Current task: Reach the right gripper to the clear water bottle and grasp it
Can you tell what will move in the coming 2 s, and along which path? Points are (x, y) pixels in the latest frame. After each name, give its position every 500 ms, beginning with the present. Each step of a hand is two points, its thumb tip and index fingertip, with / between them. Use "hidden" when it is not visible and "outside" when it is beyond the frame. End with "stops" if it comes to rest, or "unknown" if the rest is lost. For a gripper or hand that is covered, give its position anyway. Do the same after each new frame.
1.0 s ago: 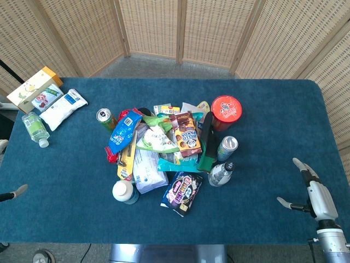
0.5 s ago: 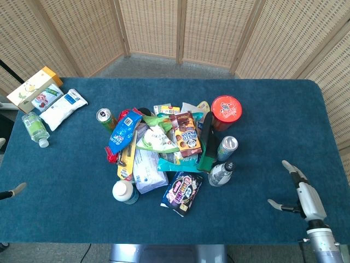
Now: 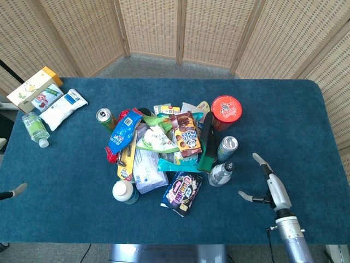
clear water bottle with black cap: (220, 175) (220, 175) (220, 175) (224, 176) (230, 167)
right robot hand: (239, 192)/(253, 154) (224, 190)/(238, 153) (220, 182)/(235, 146) (222, 181)/(233, 161) (230, 173)/(241, 153)

